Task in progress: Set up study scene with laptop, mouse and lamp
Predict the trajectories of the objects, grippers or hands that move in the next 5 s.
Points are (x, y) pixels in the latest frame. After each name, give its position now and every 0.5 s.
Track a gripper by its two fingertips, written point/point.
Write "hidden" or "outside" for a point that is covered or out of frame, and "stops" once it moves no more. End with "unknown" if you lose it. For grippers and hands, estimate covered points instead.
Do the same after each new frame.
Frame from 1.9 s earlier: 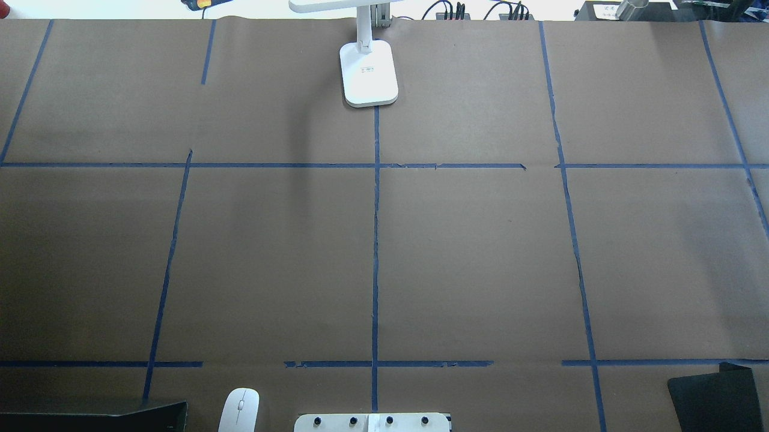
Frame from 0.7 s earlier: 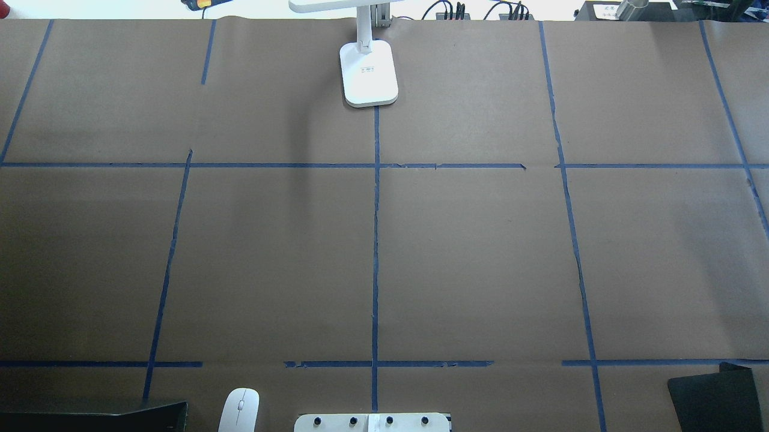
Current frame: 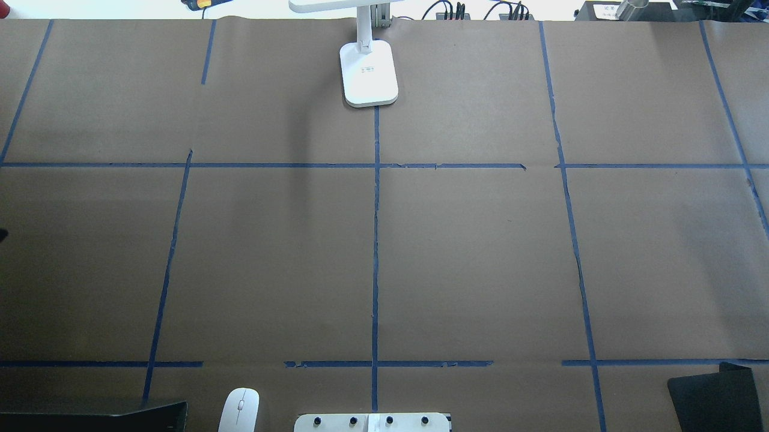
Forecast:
gray laptop: (87, 422) (87, 422) (87, 422) (87, 422) (87, 422) (88, 421) (93, 418) (96, 395) (93, 370) (125, 327) (184, 236)
robot's left gripper: outside (27, 271)/(26, 323) (45, 328)/(25, 392) (25, 368)/outside (21, 384)/outside (31, 389)/outside (38, 416)/outside (42, 360)/(40, 364) (26, 311)/(25, 314) (69, 253)/(68, 256) (134, 172)/(133, 175)

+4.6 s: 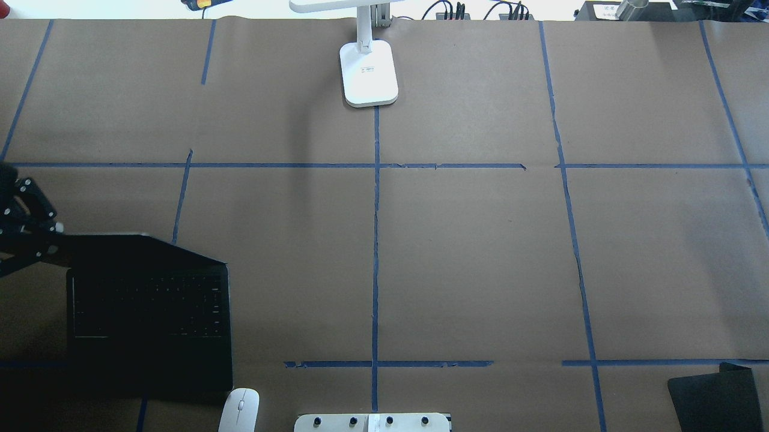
gray laptop: (135, 314) (191, 223) (259, 167) (303, 139) (313, 136) stops
robot's left gripper: (77, 242)/(76, 245) (147, 162)/(146, 165) (244, 96)/(244, 99) (307, 76)/(307, 78) (307, 75)/(307, 82) (277, 67)/(275, 111) (183, 75)/(183, 130) (43, 114)/(61, 160) outside outside outside
robot's right gripper: outside outside outside outside outside outside outside outside outside (761, 267)/outside outside

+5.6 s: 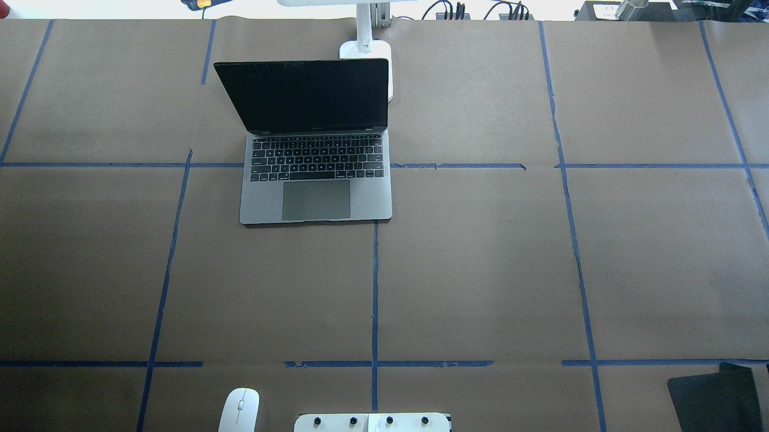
black mouse pad: (717, 403) (717, 403) (717, 403) (717, 403) (714, 403) (703, 399) (670, 372) (616, 312) (548, 247) (486, 189) (455, 160)
robot's right gripper: (765, 368)/outside (751, 376)/outside (724, 387)/(763, 388) (722, 392)/(745, 392) (726, 391)/(739, 391) (730, 386)/(730, 386) (692, 343)/(692, 343) (642, 286)/(643, 287) (562, 214)/(563, 214) (490, 151)/(491, 151) (459, 117)/(460, 118)

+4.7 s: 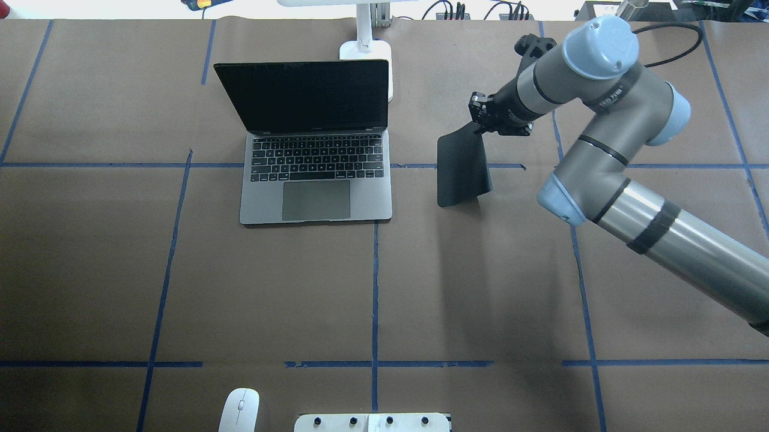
black mouse pad: (463, 166) (447, 155) (441, 161) (442, 169) (450, 167) (456, 167) stops
robot's left gripper: outside outside outside outside outside outside outside/(17, 226) (52, 240)/(101, 249) (117, 305)/(168, 311) (158, 374)/(210, 378) (194, 424)/(245, 429)
robot's right gripper: (475, 131)/(475, 131) (456, 117)/(456, 117) (465, 140)/(466, 140) (473, 149)/(474, 150) (474, 146)/(485, 152) (473, 132)/(508, 148) (529, 137)/(569, 147) (648, 160)/(688, 159) outside outside outside

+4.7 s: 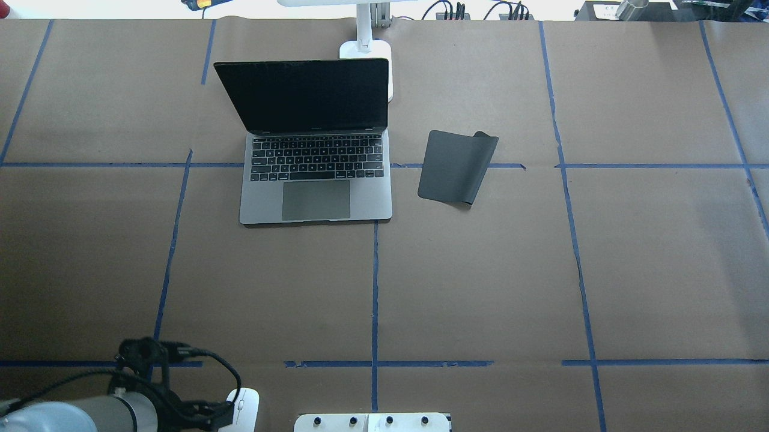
white computer mouse: (239, 413) (239, 413) (239, 413) (239, 413) (239, 413) (244, 413) (243, 408) (243, 406) (251, 387) (266, 359) (337, 305)
robot's left gripper: (174, 402)/(226, 406) outside outside outside outside outside (227, 423)/(262, 425) (228, 420)/(261, 422) (229, 409)/(263, 411) (254, 365)/(289, 368) (325, 310)/(358, 311)

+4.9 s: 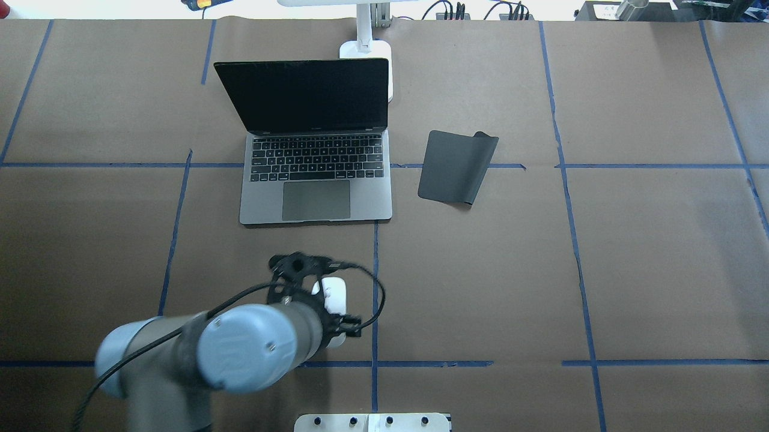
white computer mouse: (328, 312) (377, 272) (426, 232) (475, 193) stops
robot's left gripper: (312, 321)/(346, 323) (383, 261)/(416, 261) (446, 217)/(477, 216) (463, 197)/(492, 196) (462, 191)/(492, 189) (469, 189)/(513, 185) (459, 179)/(504, 175) (396, 197)/(445, 198) (328, 211)/(379, 219) (275, 207)/(324, 221) (195, 188)/(240, 210)

